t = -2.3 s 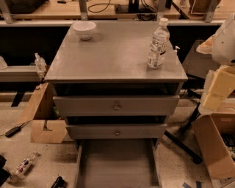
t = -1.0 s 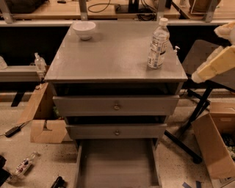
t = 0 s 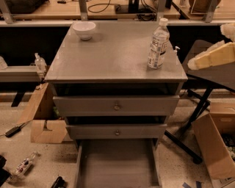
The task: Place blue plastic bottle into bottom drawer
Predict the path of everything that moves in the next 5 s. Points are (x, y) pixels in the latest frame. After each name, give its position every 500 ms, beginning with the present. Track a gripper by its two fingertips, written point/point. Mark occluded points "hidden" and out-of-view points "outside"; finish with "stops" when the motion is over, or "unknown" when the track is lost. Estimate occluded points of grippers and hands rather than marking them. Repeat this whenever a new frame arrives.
clear plastic water bottle: (159, 45) (159, 45) (159, 45) (159, 45) (159, 45) (159, 45) (159, 45) (158, 43) (158, 42) (157, 39) (163, 28)
robot gripper: (190, 65)/(222, 29) (179, 57)/(206, 30) (171, 52)/(194, 30) (166, 51)/(184, 31) (162, 54)/(178, 35) (157, 54)/(173, 32) (152, 54)/(169, 30) (151, 48)/(163, 35) (150, 46)/(160, 36) (150, 43)/(159, 32) (154, 35)/(165, 20)

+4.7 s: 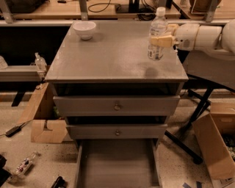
clear plastic water bottle: (158, 36) (166, 25) (170, 37) (172, 60) (171, 69) (156, 103) (146, 126) (142, 130) (137, 135) (127, 141) (119, 146)
robot gripper: (150, 40)/(160, 28) (157, 32)/(168, 16) (159, 44)/(172, 27) (160, 67)/(175, 50) (159, 76)/(174, 59) (146, 110)/(160, 94) (136, 132)/(148, 116) (133, 137)/(144, 121) (130, 141)/(140, 126) (121, 146)/(128, 132) (114, 150)/(120, 138)

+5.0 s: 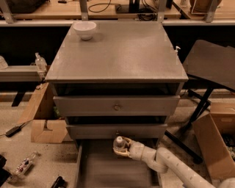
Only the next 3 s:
clear plastic water bottle: (119, 146) (116, 151) (112, 156) (111, 159) stops
robot gripper: (114, 150)/(120, 138) (111, 155)/(116, 143) (107, 160)/(113, 149) (106, 164)/(112, 152) (105, 165)/(111, 153) stops

